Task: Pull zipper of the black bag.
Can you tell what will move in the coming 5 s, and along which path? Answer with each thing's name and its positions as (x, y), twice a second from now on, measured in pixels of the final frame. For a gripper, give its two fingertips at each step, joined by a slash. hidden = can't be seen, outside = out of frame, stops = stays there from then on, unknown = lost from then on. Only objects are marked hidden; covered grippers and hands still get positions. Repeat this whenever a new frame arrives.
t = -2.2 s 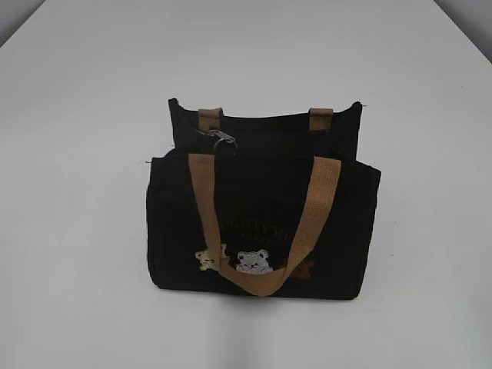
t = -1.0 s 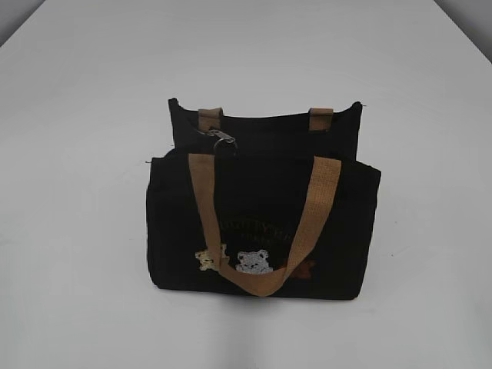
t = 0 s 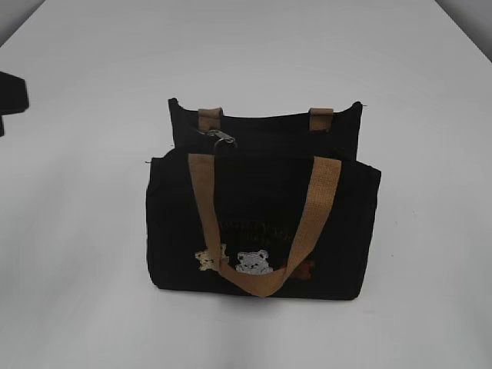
black bag with tan handles: (263, 204) (263, 204) (263, 204) (264, 204) (267, 202) (272, 201) (272, 201) (271, 202) (272, 202) (275, 202) (278, 202)
metal zipper pull with ring: (223, 142) (223, 142) (223, 142) (225, 141) (229, 139) (237, 143) (237, 143) (234, 146) (239, 145) (262, 144) (295, 146)
robot's left gripper: (2, 120)/(26, 102) (124, 129)/(148, 116) (173, 143)/(198, 128) (196, 129)/(215, 120) (206, 116)/(206, 116) (207, 106)/(207, 106) (207, 107)/(207, 107) stops
robot's right gripper: outside outside (477, 184)/outside (318, 136)/(349, 96) (254, 118)/(281, 77) (243, 132)/(262, 100) (228, 156)/(241, 122) (223, 140)/(236, 109) (241, 153)/(252, 126) (254, 146)/(254, 145) (285, 137)/(285, 137)

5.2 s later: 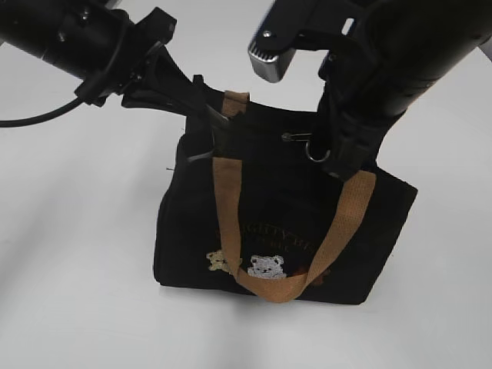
black bag with tan handles: (280, 202) (278, 204) (275, 205) (272, 206) stops
metal zipper pull with ring: (308, 146) (356, 152) (404, 158) hidden hidden hidden hidden hidden hidden hidden hidden
robot's left gripper: (209, 110)/(209, 110) (204, 115)/(204, 115) (203, 118)/(203, 118) (156, 108)/(173, 107) outside outside stops
robot's right gripper: (319, 144)/(319, 144) (390, 157)/(390, 157) (420, 162)/(420, 162) (432, 176)/(470, 152) outside outside outside stops

